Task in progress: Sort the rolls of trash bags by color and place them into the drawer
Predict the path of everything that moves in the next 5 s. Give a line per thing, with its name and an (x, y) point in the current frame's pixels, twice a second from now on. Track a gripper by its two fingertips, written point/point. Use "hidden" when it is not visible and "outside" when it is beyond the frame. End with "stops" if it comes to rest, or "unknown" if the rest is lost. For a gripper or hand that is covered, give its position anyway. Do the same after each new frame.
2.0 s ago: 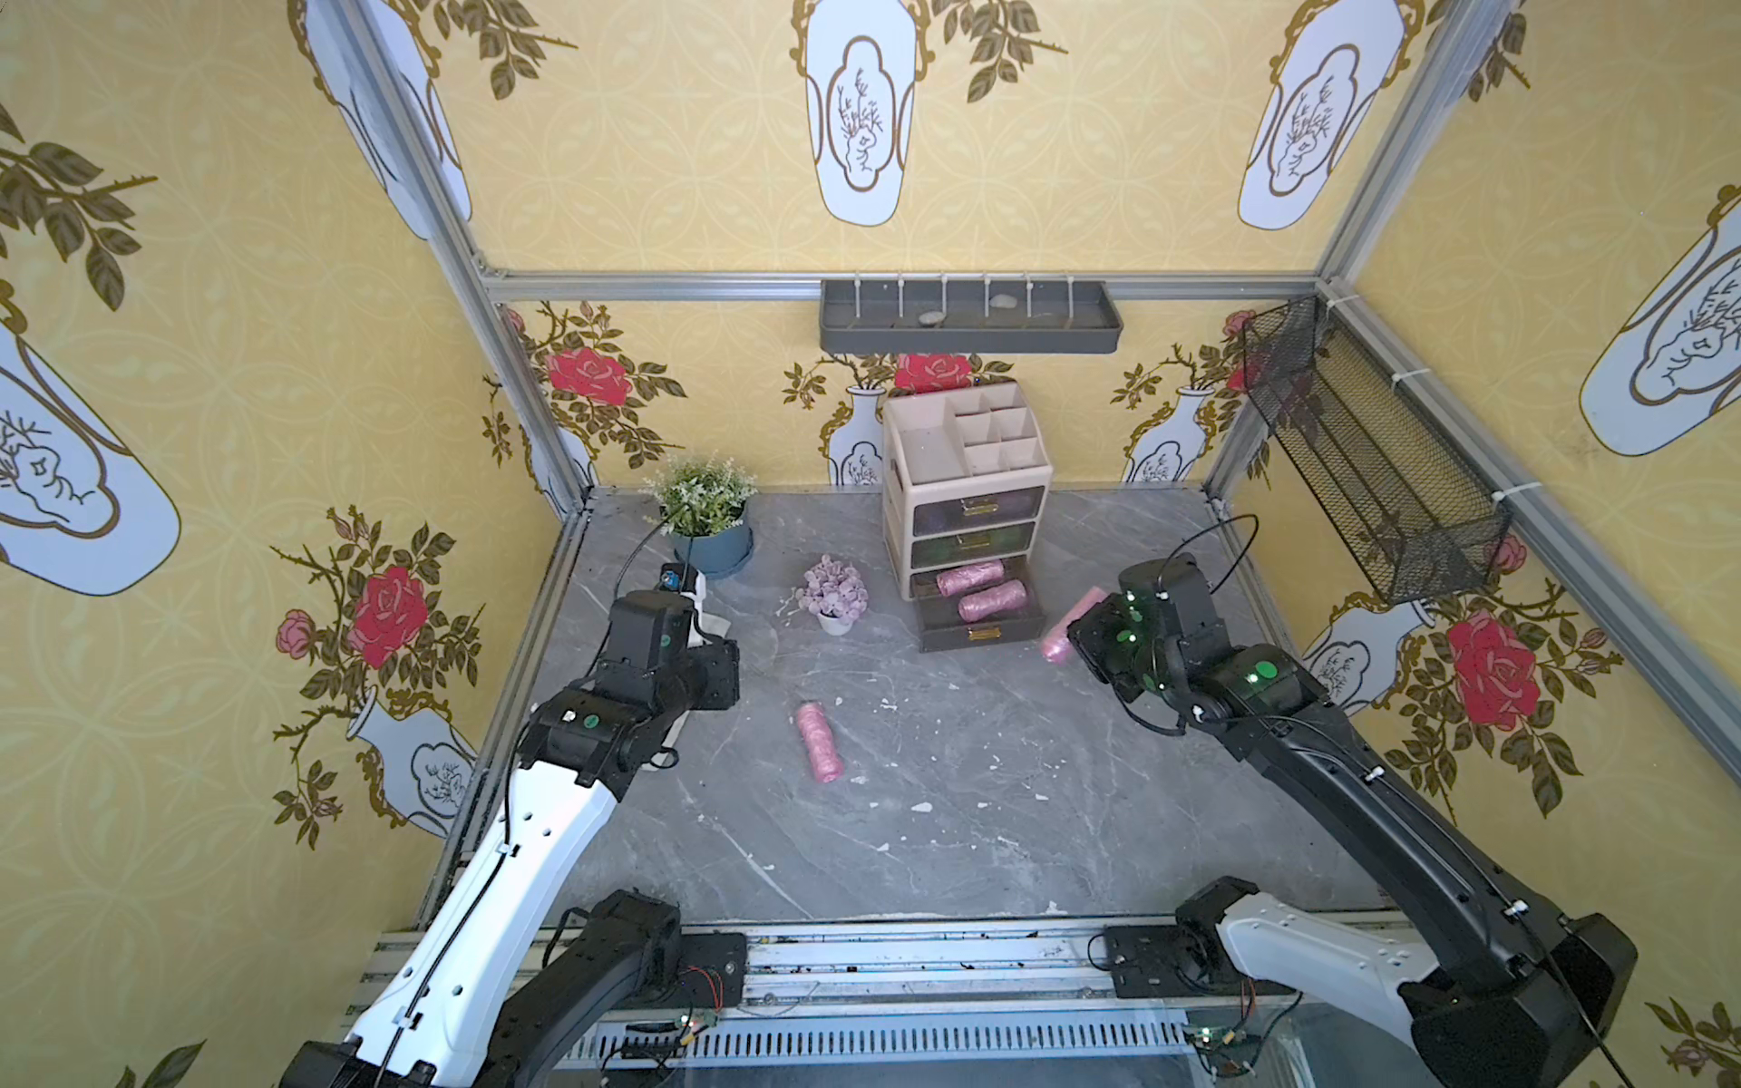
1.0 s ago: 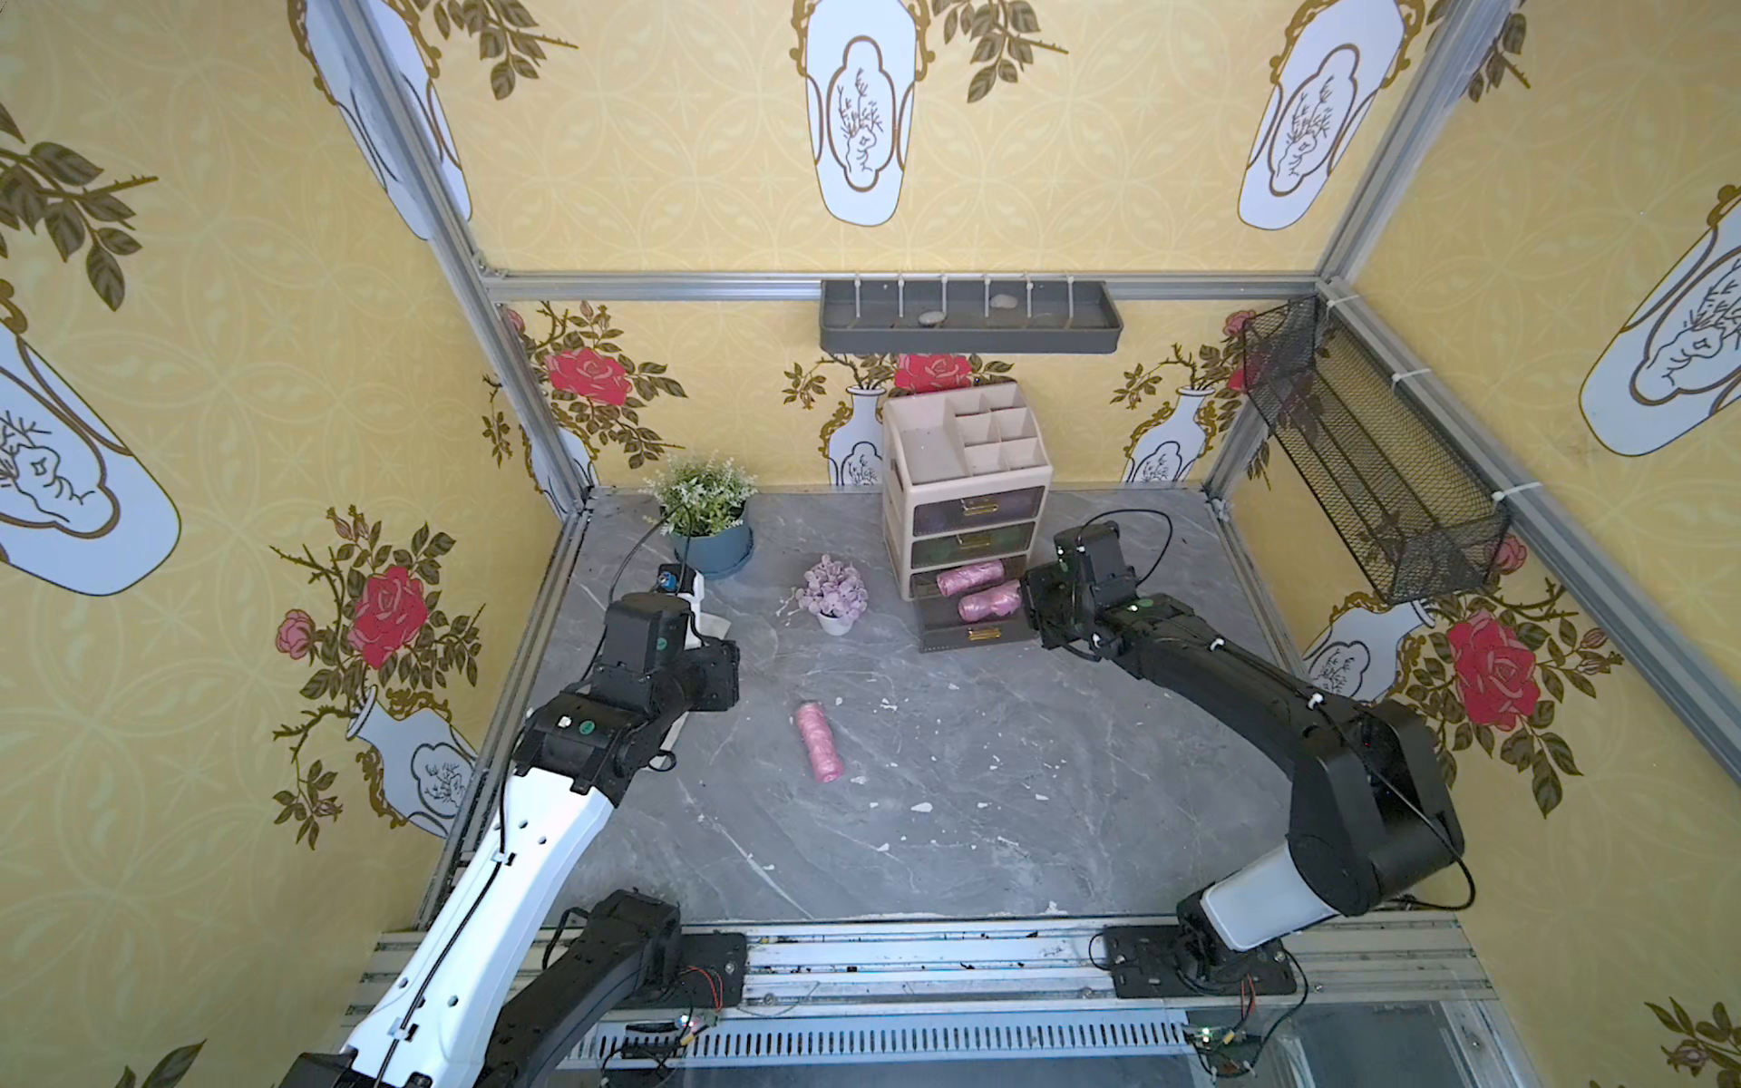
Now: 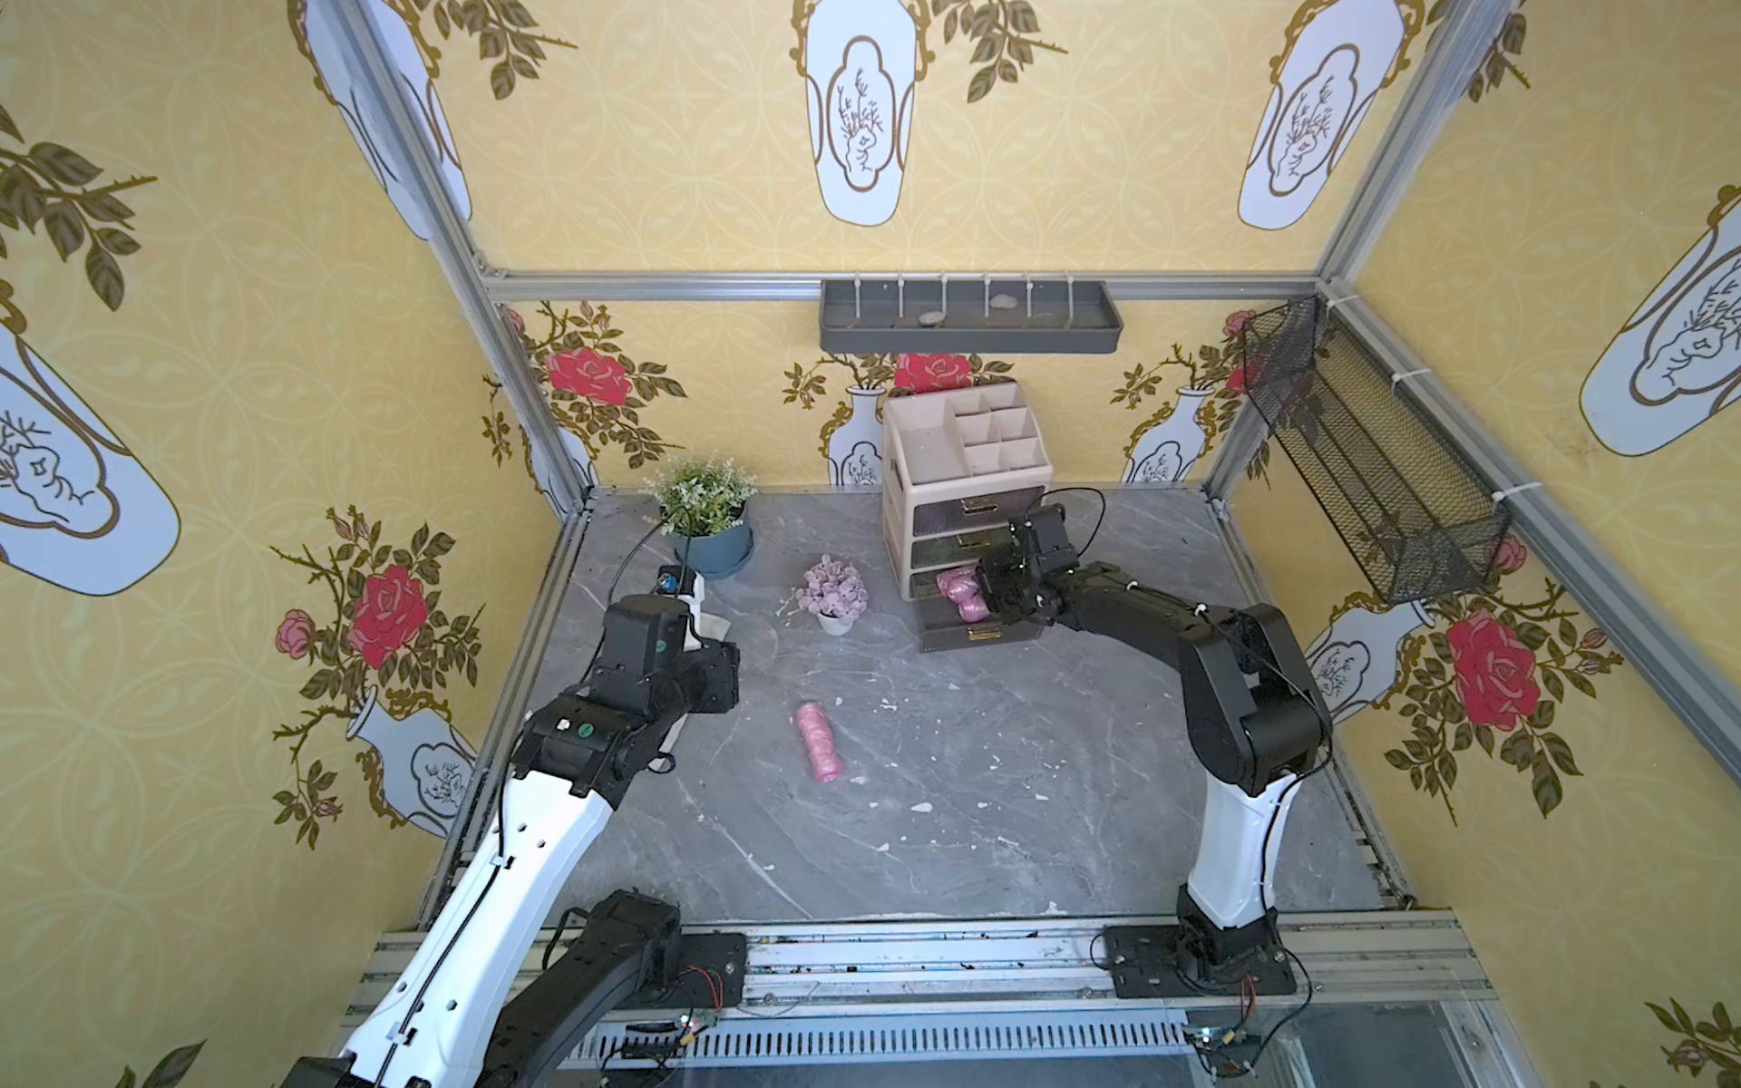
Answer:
robot's left gripper: (690, 654)/(737, 655) (690, 654)/(737, 655) (687, 654)/(735, 654) (704, 660)/(740, 656) (764, 735)/(800, 727) (798, 761)/(834, 752) (811, 771)/(843, 762) (824, 764)/(842, 759) (904, 717)/(916, 715) (975, 639)/(987, 637) (985, 644)/(996, 641)
robot's right gripper: (976, 576)/(980, 586) (975, 580)/(982, 598) (979, 550)/(990, 574) (1046, 582)/(1063, 608) (1089, 617)/(1110, 646) (1103, 622)/(1124, 653) (1103, 628)/(1126, 659) (1106, 630)/(1128, 662) (1111, 631)/(1133, 662) (1131, 644)/(1153, 678) (1145, 651)/(1169, 686)

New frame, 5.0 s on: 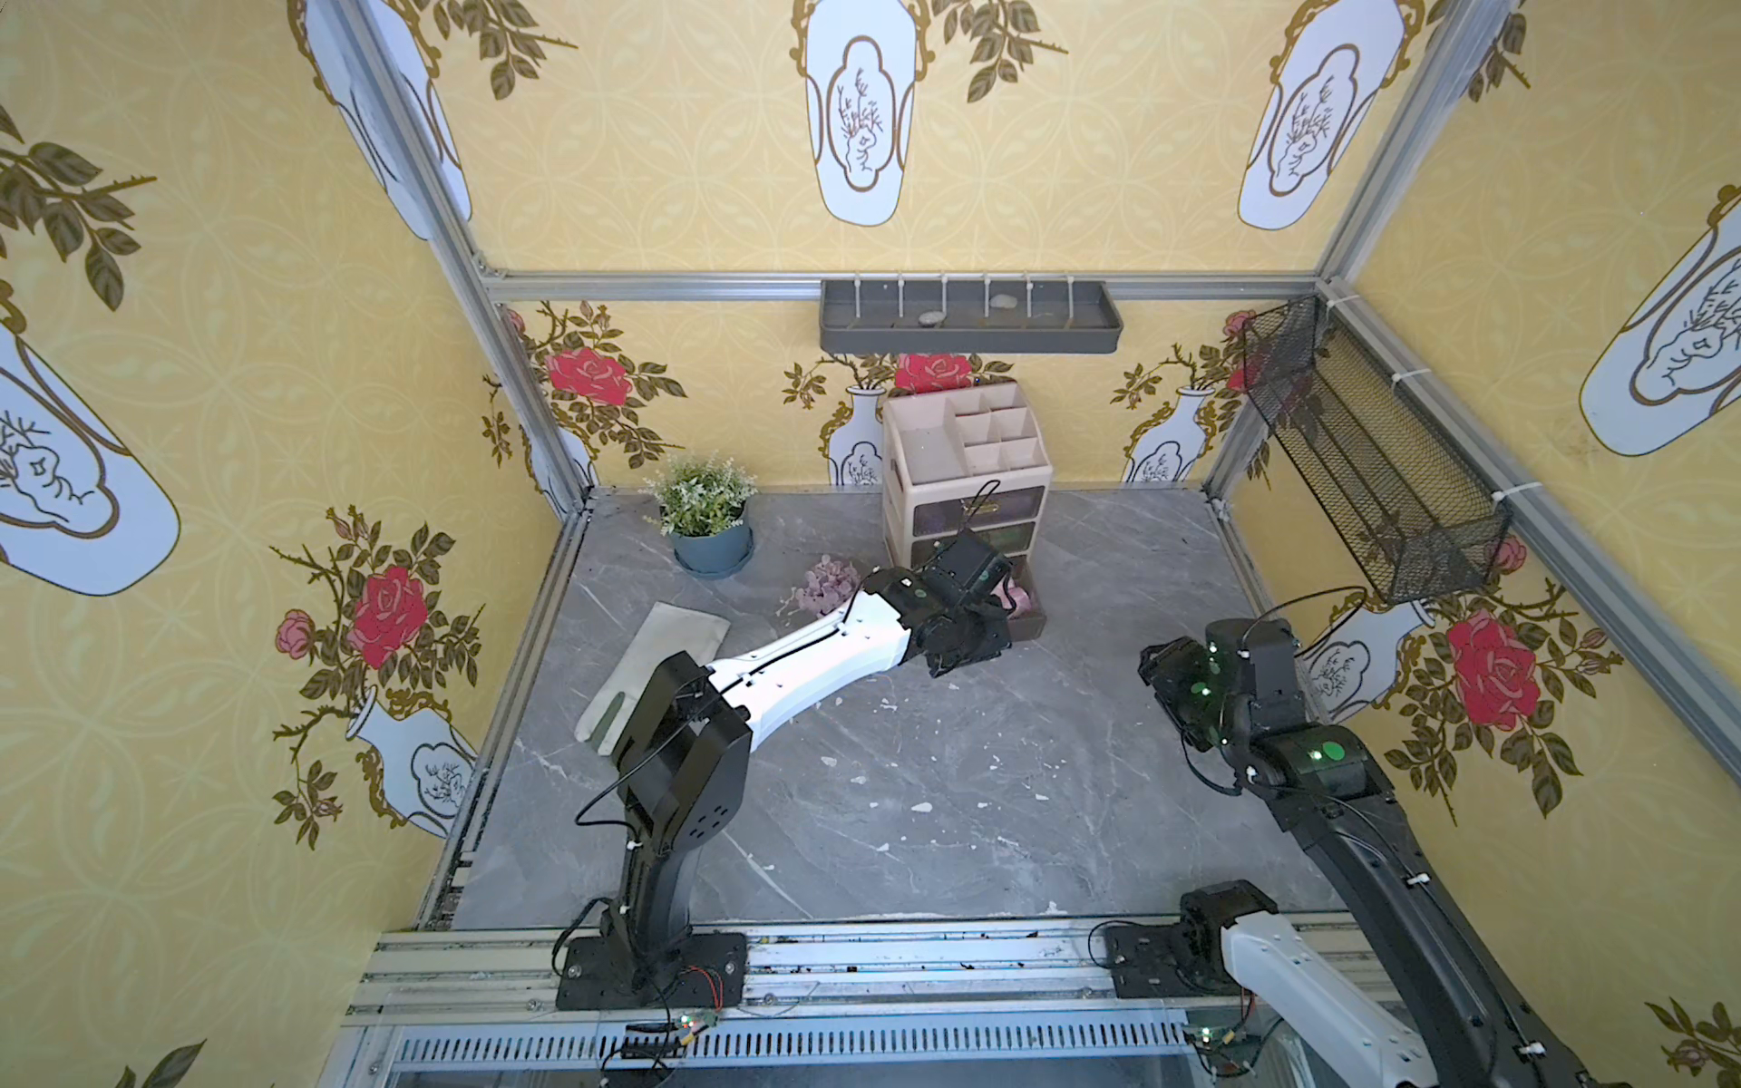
robot's left gripper: (985, 644)/(996, 641) (952, 630)/(962, 624) (952, 616)/(961, 610) (953, 626)/(962, 620) (944, 617)/(953, 611) stops

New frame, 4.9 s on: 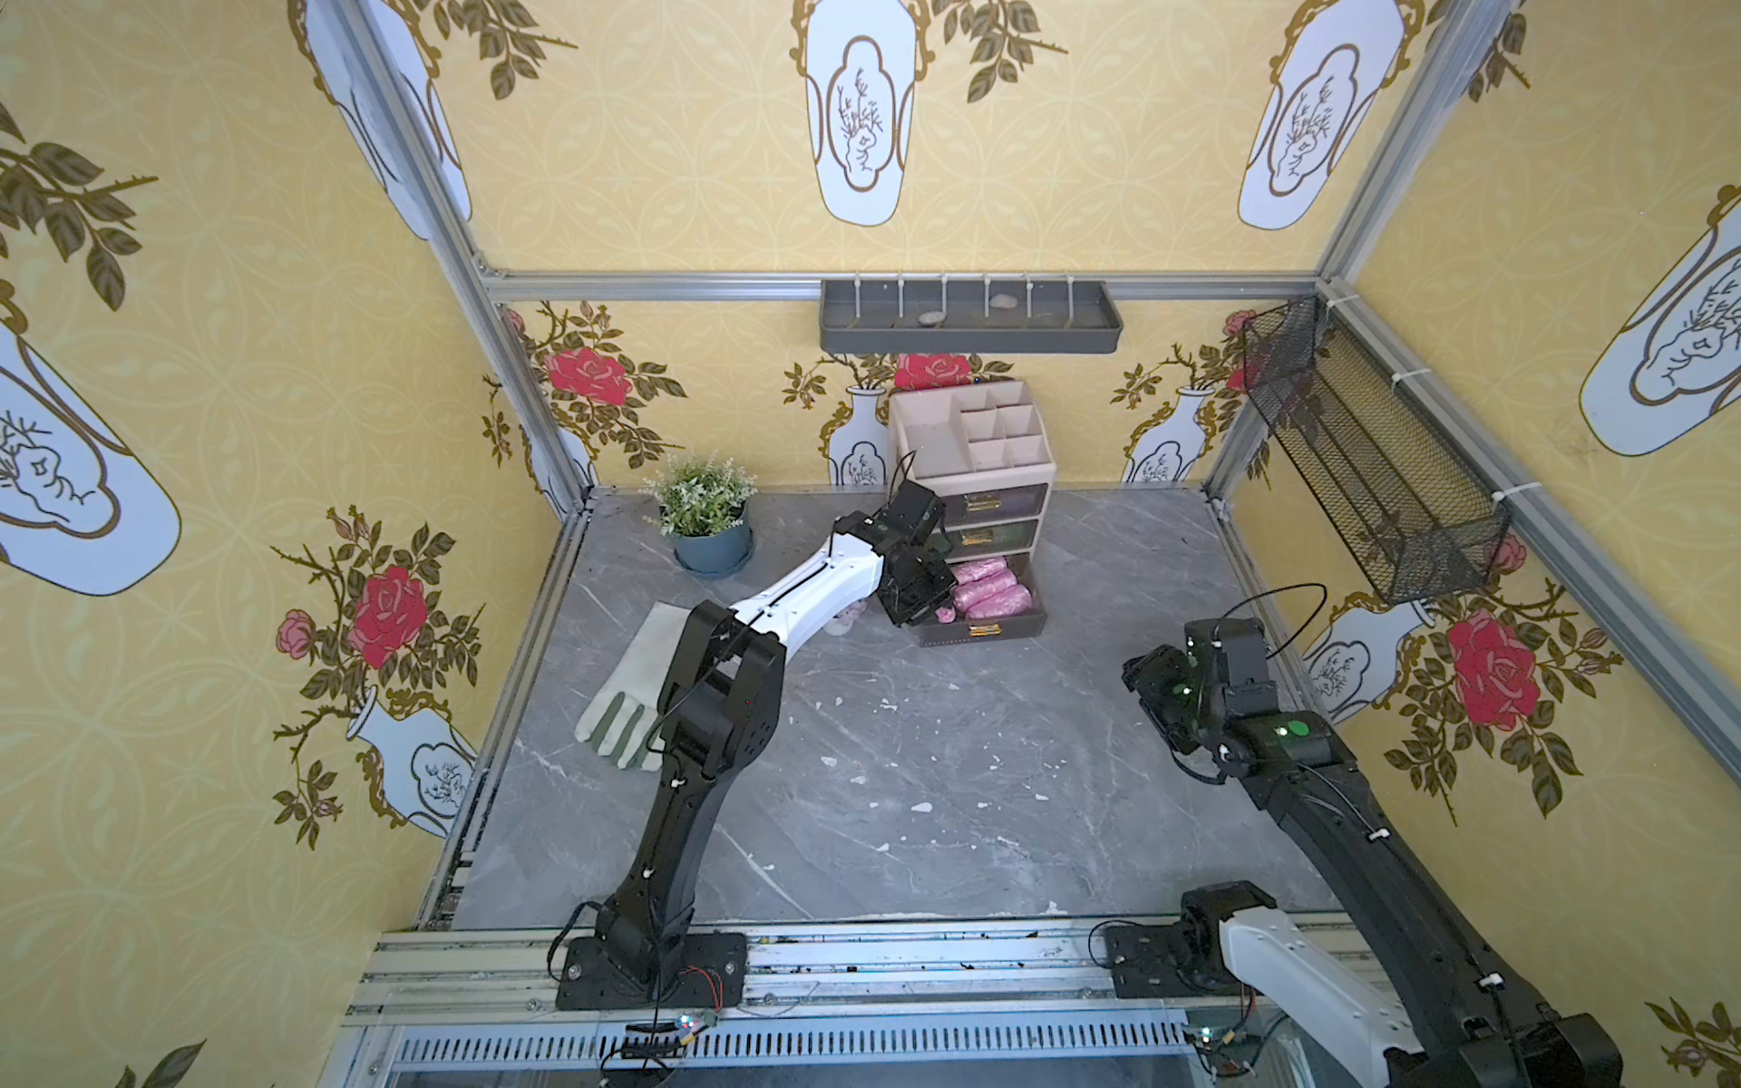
robot's left gripper: (939, 615)/(950, 606) (935, 619)/(950, 609) (934, 615)/(953, 602) (943, 604)/(964, 592) (909, 490)/(939, 487) (862, 453)/(894, 450) (893, 442)/(920, 440) (895, 452)/(912, 451) stops
robot's right gripper: (1127, 665)/(1152, 699) (1126, 662)/(1151, 697) (1126, 662)/(1150, 697) (1127, 660)/(1151, 695) (1121, 654)/(1144, 689) (1111, 647)/(1132, 682) (1111, 646)/(1132, 680) (1108, 652)/(1130, 686) (1083, 655)/(1103, 688) (1020, 653)/(1040, 681) (996, 683)/(999, 687)

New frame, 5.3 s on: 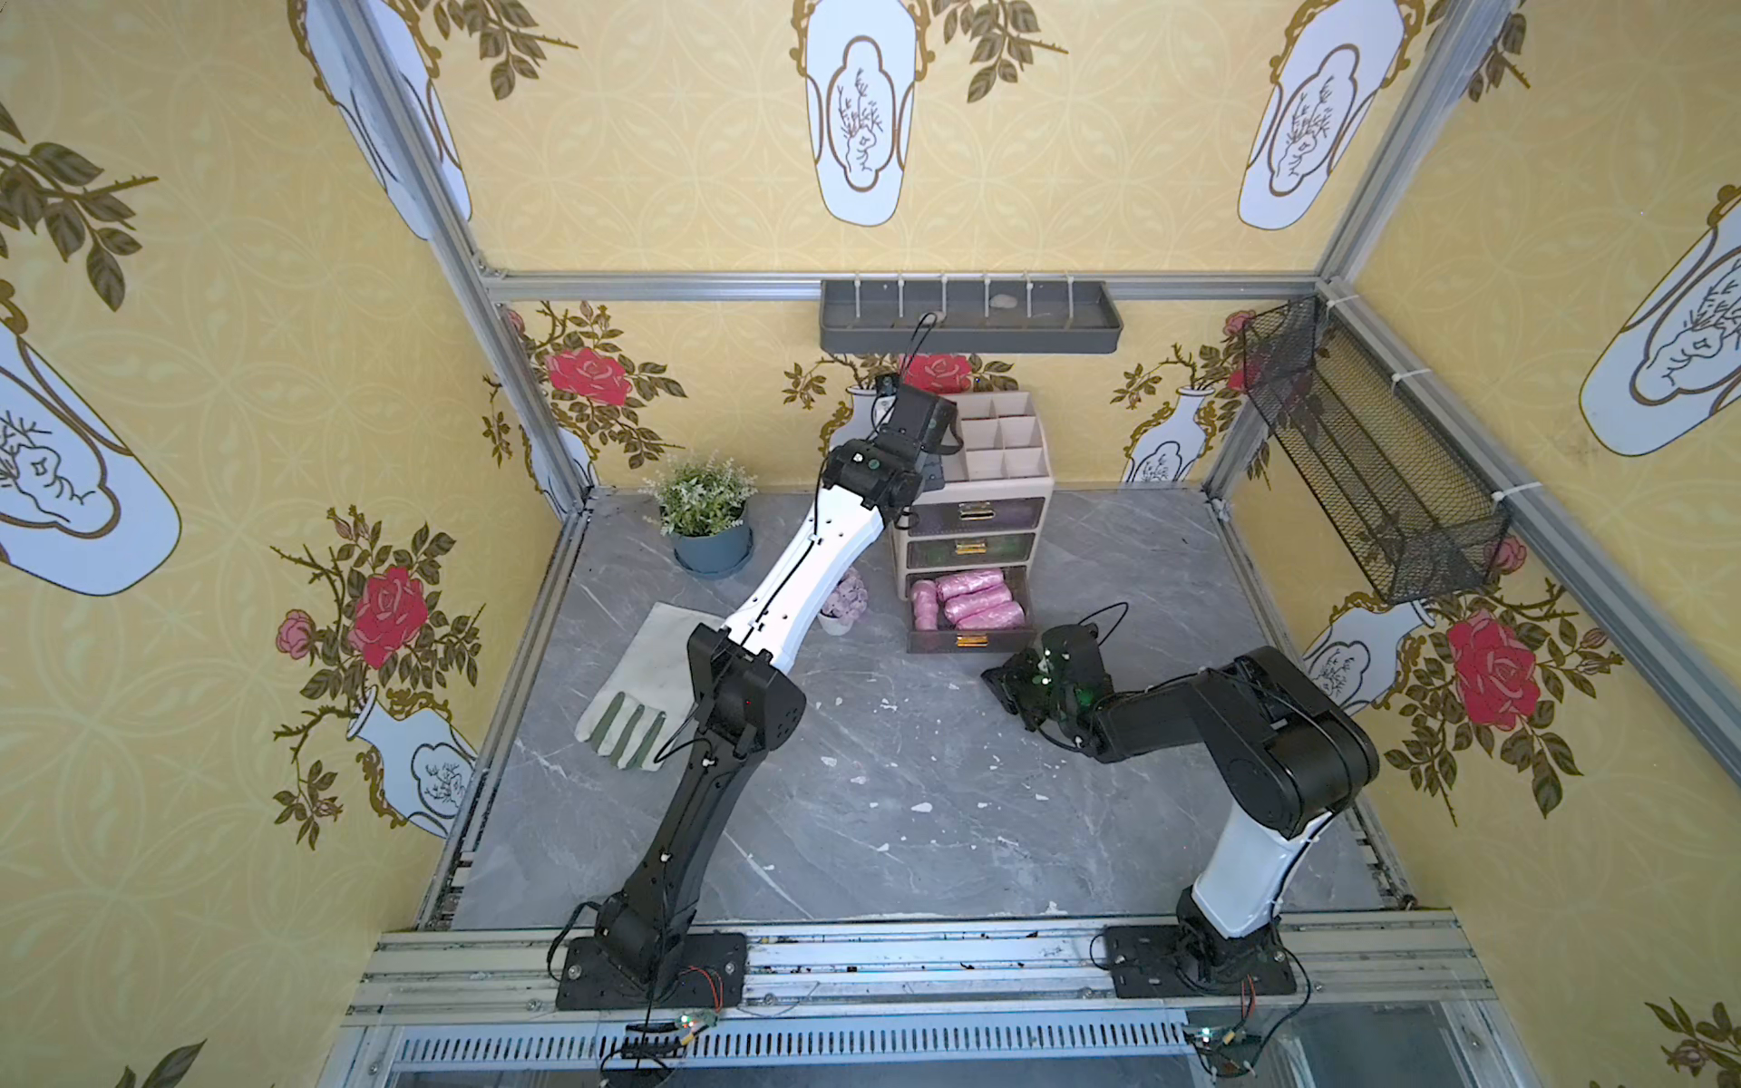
dark translucent drawer: (971, 609) (969, 601) (969, 585) (963, 571) stops
robot's left gripper: (903, 461)/(907, 461) (903, 461)/(907, 461) (903, 462)/(907, 461) (904, 463)/(907, 462) (905, 461)/(908, 460) (893, 465)/(910, 461) (889, 464)/(921, 459) (786, 487)/(834, 480) (644, 635)/(694, 624) (617, 668)/(665, 657) (605, 659)/(666, 645)
robot's right gripper: (984, 674)/(985, 677) (986, 635)/(986, 637) (983, 610)/(983, 611) (974, 591)/(975, 593) (972, 579)/(972, 582) (971, 576)/(979, 597) (995, 569)/(1012, 594) (1100, 579)/(1137, 604) (1165, 658)/(1218, 677) (1165, 677)/(1218, 695) (1160, 656)/(1224, 677)

